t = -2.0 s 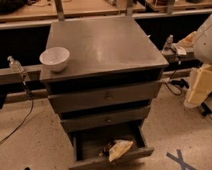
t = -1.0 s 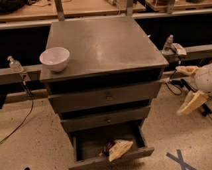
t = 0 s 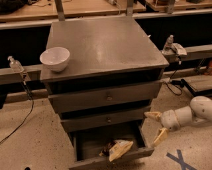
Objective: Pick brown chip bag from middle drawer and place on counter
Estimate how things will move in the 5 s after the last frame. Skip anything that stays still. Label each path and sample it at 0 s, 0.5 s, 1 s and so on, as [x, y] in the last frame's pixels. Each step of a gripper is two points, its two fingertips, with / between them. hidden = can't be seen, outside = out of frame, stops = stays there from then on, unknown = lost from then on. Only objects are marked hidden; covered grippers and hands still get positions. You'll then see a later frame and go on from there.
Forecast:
brown chip bag: [116, 149] [116, 149] [116, 149] [116, 149] [116, 149] [116, 149] [115, 147] [118, 140] [121, 134] [128, 134] [133, 132]
robot gripper: [145, 114]/[152, 146] [144, 115]/[151, 147] [137, 120]/[144, 152] [129, 126]/[135, 159] [126, 129]/[131, 162] [124, 131]/[128, 159] [123, 134]/[125, 150] [124, 131]/[125, 141] [125, 129]/[126, 131] [134, 128]/[136, 131] [141, 124]/[143, 127]

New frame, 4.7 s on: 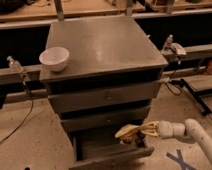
brown chip bag: [131, 134] [135, 131] [139, 119] [144, 99] [151, 72] [140, 52] [125, 37] [115, 32] [107, 32] [105, 33] [103, 33]
robot gripper: [137, 128]/[139, 131] [143, 122]/[145, 125] [146, 107]/[148, 111] [150, 84]/[152, 88] [157, 53]/[160, 59] [145, 27]/[147, 33] [128, 7]/[131, 14] [116, 1]/[119, 7] [109, 1]/[112, 7] [108, 2]/[110, 8] [106, 2]/[109, 9]

